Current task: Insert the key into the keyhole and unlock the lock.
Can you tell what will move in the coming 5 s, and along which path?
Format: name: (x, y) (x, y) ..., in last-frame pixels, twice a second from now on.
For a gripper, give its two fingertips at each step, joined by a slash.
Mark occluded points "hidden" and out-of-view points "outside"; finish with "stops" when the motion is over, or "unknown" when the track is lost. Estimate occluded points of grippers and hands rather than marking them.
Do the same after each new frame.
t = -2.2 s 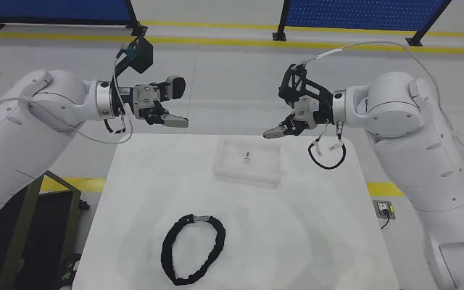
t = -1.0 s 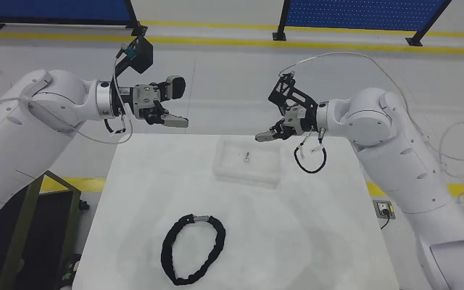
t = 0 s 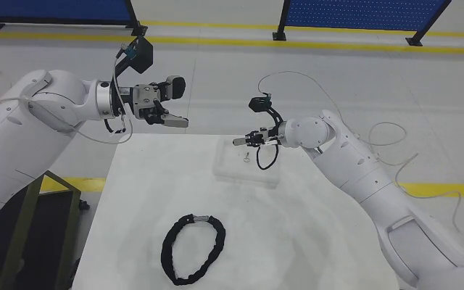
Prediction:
robot's right gripper: (232, 143)/(258, 136) (232, 143)/(258, 136) (232, 143)/(258, 136) (232, 148)/(260, 143) (227, 153)/(258, 151) (222, 159)/(255, 158) (232, 160)/(254, 158) (237, 161)/(251, 159) (240, 158)/(249, 158) (244, 158)/(246, 157) (246, 156)/(247, 156)

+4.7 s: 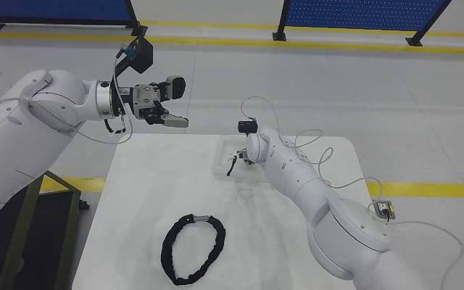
small silver key: hidden hidden hidden hidden hidden (238, 154) (241, 161) (264, 175) (278, 179) stops
robot's left gripper: (184, 84)/(190, 124) (184, 84)/(190, 124) (184, 84)/(190, 124) (184, 84)/(190, 124) (184, 84)/(190, 124) (184, 84)/(190, 124) (184, 84)/(190, 124) (184, 84)/(190, 124) (184, 84)/(190, 124) (184, 85)/(190, 124) (179, 123)/(186, 154)
robot's right gripper: (245, 157)/(246, 157) (246, 154)/(247, 154) (254, 158)/(255, 158) (250, 155)/(251, 155) (244, 152)/(245, 152) (237, 157)/(237, 157) (237, 160)/(237, 160) (264, 180)/(264, 180) (278, 184)/(278, 183) stops

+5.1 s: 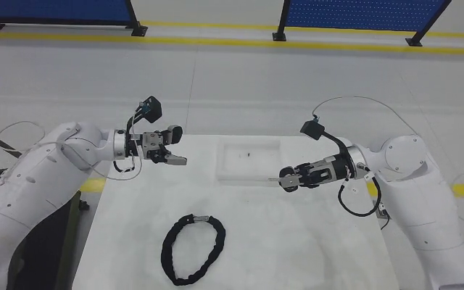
small silver key: (278, 179) (278, 179) (278, 179) (278, 179) (278, 179) (278, 179) (278, 179) (278, 179) (278, 179) (273, 187) (266, 200)
black chain lock: (192, 249) (192, 249) (192, 249) (192, 249) (192, 249) (192, 249) (192, 249) (193, 249) (194, 245) (203, 236) (217, 220)
robot's left gripper: (181, 132)/(188, 162) (187, 165)/(192, 200) (187, 166)/(192, 201) (192, 170)/(196, 210) (191, 183)/(186, 229) (197, 196)/(191, 239) (203, 197)/(196, 237) (204, 210)/(202, 221) (207, 208)/(207, 209) (213, 203)/(213, 204) (223, 200)/(223, 201)
robot's right gripper: (278, 184)/(278, 183) (278, 184)/(278, 183) (278, 184)/(278, 183) (278, 184)/(278, 183) (278, 184)/(278, 183) (278, 184)/(278, 183) (278, 184)/(278, 183) (278, 184)/(278, 183) (278, 184)/(278, 183) (278, 184)/(278, 183) (262, 212)/(262, 211)

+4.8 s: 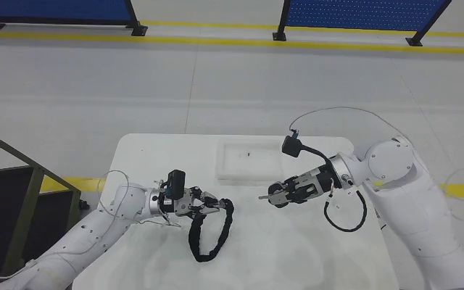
small silver key: (268, 197) (262, 204) (259, 207) (254, 209) (248, 208) (248, 206) (246, 205) (247, 206) stops
black chain lock: (210, 228) (226, 208) (225, 209) (230, 209) (240, 207) (241, 205) (240, 206) (241, 207) (243, 210) (244, 212) (245, 214)
robot's left gripper: (220, 200)/(220, 201) (224, 198)/(224, 200) (224, 198)/(224, 199) (234, 197)/(234, 199) (242, 192)/(242, 193) (241, 189)/(242, 190) (242, 189)/(242, 191) (243, 194)/(243, 196) (248, 199)/(248, 200) (251, 201)/(251, 202) (253, 202)/(253, 203)
robot's right gripper: (268, 201)/(268, 201) (263, 209)/(263, 208) (263, 209)/(263, 208) (254, 211)/(254, 211) (247, 212)/(247, 211) (247, 211)/(247, 211) (248, 209)/(249, 209) (253, 217)/(254, 216) (257, 216)/(258, 216) stops

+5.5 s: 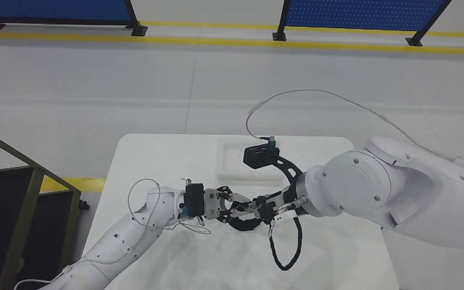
small silver key: (249, 207) (249, 207) (249, 207) (250, 207) (250, 207) (253, 224) (256, 240) (259, 257) stops
black chain lock: (245, 215) (245, 215) (245, 215) (245, 216) (245, 216) (240, 212) (236, 207) (231, 203) (214, 204) (203, 208) (203, 208)
robot's left gripper: (252, 200)/(252, 202) (252, 200)/(252, 201) (252, 200)/(252, 201) (251, 199)/(251, 201) (253, 201)/(253, 203) (253, 201)/(253, 202) (246, 191)/(246, 193) (227, 181)/(227, 183) (209, 182)/(209, 183) (199, 187)/(199, 188) (199, 187)/(199, 188)
robot's right gripper: (254, 213)/(255, 213) (255, 212)/(256, 211) (255, 212)/(256, 211) (254, 212)/(255, 212) (253, 212)/(254, 212) (247, 214)/(256, 211) (243, 199)/(255, 196) (257, 209)/(264, 207) (271, 231)/(272, 231) (268, 236)/(268, 236) (260, 246)/(260, 245)

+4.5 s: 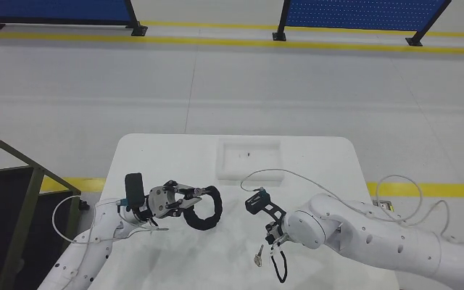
small silver key: (259, 257) (259, 257) (259, 257) (257, 259) (251, 247) (247, 204) (246, 170) (246, 164) (245, 162) (243, 156) (242, 151)
black chain lock: (203, 208) (203, 208) (203, 207) (203, 207) (203, 207) (195, 201) (185, 196) stops
robot's left gripper: (199, 187)/(199, 188) (199, 187)/(199, 188) (199, 187)/(199, 188) (199, 187)/(199, 188) (199, 187)/(199, 188) (193, 180)/(194, 182) (178, 172)/(179, 173) stops
robot's right gripper: (268, 236)/(268, 236) (260, 246)/(260, 245) (250, 271)/(260, 254) (254, 265)/(255, 265) (248, 253)/(248, 253) (244, 199)/(245, 198) (244, 161)/(244, 161) (244, 161)/(244, 161) (246, 154)/(247, 154) (244, 146)/(244, 146) (242, 144)/(242, 144)

